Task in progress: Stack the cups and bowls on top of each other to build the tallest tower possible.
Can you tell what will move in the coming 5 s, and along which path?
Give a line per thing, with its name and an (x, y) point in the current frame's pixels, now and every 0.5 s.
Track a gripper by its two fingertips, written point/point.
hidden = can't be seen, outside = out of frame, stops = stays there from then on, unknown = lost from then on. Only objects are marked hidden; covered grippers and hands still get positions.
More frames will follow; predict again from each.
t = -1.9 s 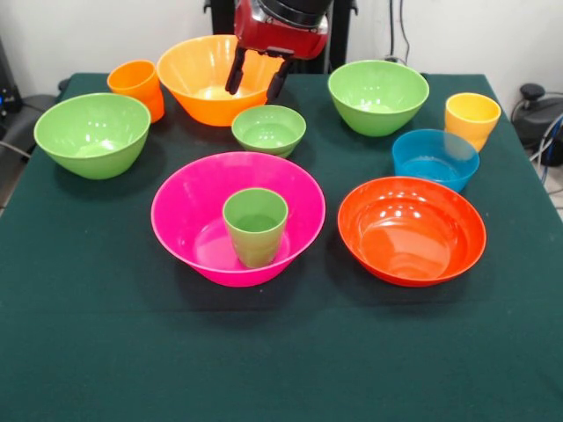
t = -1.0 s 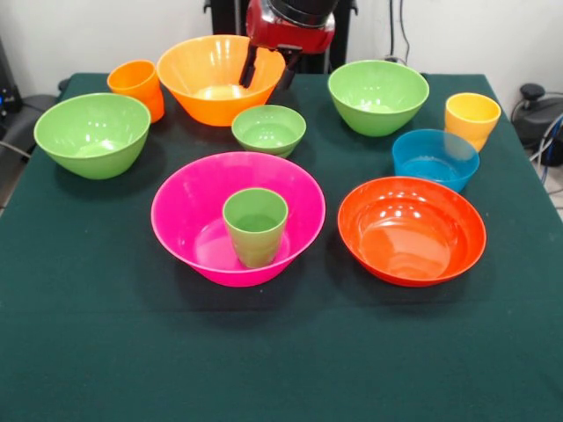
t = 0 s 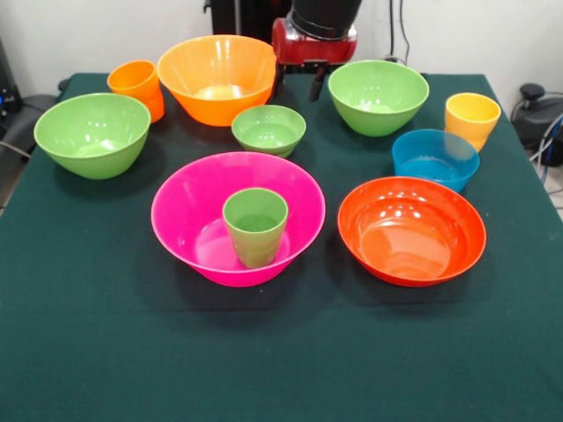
small green bowl: (268, 133) (268, 133) (269, 132) (274, 132) (280, 131) stops
gripper: (310, 101)/(283, 102) (319, 111)/(293, 113) (329, 122)/(304, 126) (335, 126)/(311, 131) (327, 136)/(303, 140) (317, 146)/(300, 149) (305, 143)/(305, 143) (302, 141)/(302, 141) (303, 139)/(299, 139) (311, 129)/(285, 132) (303, 122)/(277, 123)

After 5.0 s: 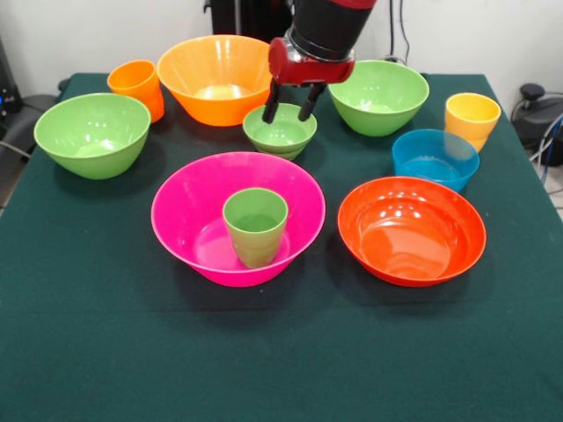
gripper: (303, 122)/(277, 123) (289, 102)/(263, 102) (286, 84)/(261, 84) (291, 89)/(266, 89) (295, 99)/(270, 98) (304, 101)/(279, 101) (309, 101)/(285, 102) (315, 107)/(291, 108) (319, 115)/(296, 117) stops

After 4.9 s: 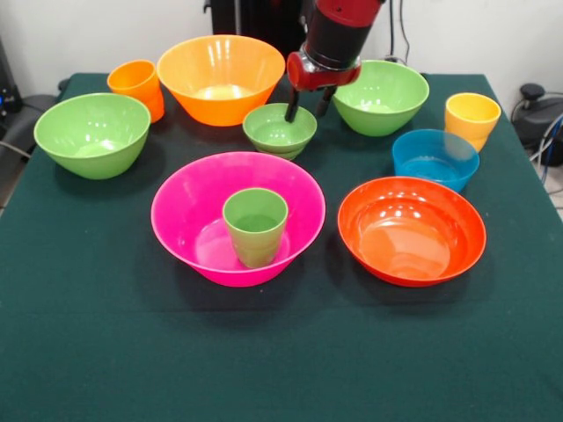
small green bowl: (280, 131) (282, 128) (275, 127) (275, 127) (276, 127) (281, 131) (283, 134) (289, 138) (292, 138) (291, 135) (285, 126)
gripper: (318, 117)/(296, 120) (318, 117)/(297, 120) (307, 121)/(307, 121) (307, 121)/(307, 121) (307, 122)/(307, 122) (314, 128)/(314, 128) (317, 130)/(317, 130) (323, 131)/(323, 131) (323, 128)/(323, 128) (322, 125)/(322, 125) (315, 115)/(315, 115)

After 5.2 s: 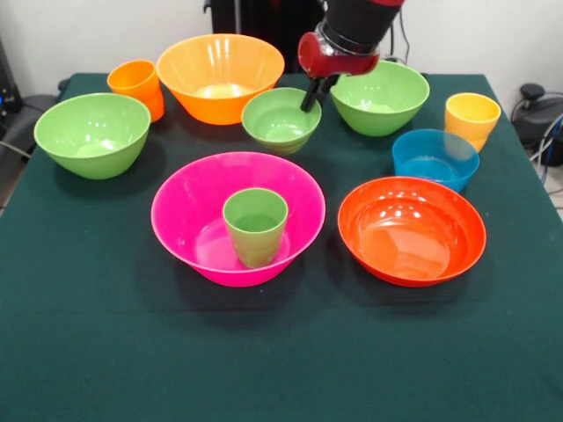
small green bowl: (281, 120) (276, 109) (275, 110) (284, 120) (291, 124) (289, 114) (289, 101) (300, 104) (308, 112) (307, 119) (307, 124)
gripper: (313, 110)/(313, 110) (308, 100)/(308, 100) (308, 100)/(308, 100) (318, 110)/(318, 110) (326, 114)/(326, 114) (323, 102)/(323, 102) (323, 91)/(323, 91) (336, 95)/(336, 95) (348, 101)/(348, 101) (347, 107)/(347, 107) (347, 111)/(347, 111)

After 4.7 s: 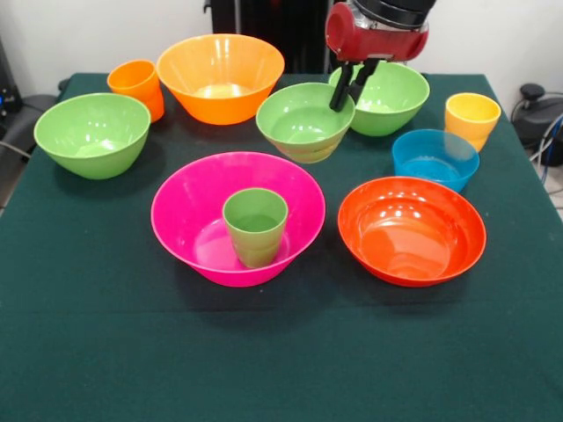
small green bowl: (305, 121) (308, 126) (310, 132) (304, 133) (296, 127) (297, 134) (307, 149) (325, 165) (316, 168) (301, 166) (303, 168)
gripper: (345, 110)/(345, 110) (350, 113)/(350, 113) (351, 119)/(351, 119) (346, 120)/(346, 120) (337, 113)/(337, 113) (342, 121)/(342, 121) (353, 135)/(353, 135) (371, 150)/(371, 150) (361, 153)/(361, 153) (344, 150)/(344, 150) (348, 152)/(348, 152)

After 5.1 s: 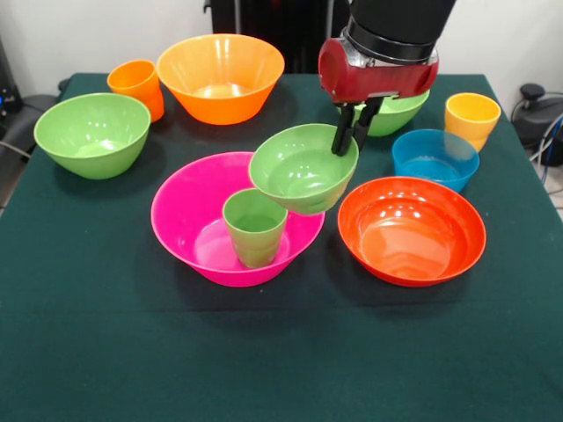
small green bowl: (304, 168) (302, 178) (305, 182) (304, 181) (285, 179) (262, 177) (251, 177) (248, 180) (252, 185) (247, 186) (236, 186)
gripper: (349, 152)/(349, 152) (346, 164)/(346, 164) (349, 166)/(349, 166) (348, 166)/(348, 166) (330, 165)/(330, 165) (309, 162)/(309, 162) (300, 163)/(300, 163) (295, 166)/(295, 166) (299, 170)/(299, 170) (296, 171)/(296, 171) (283, 172)/(283, 172)

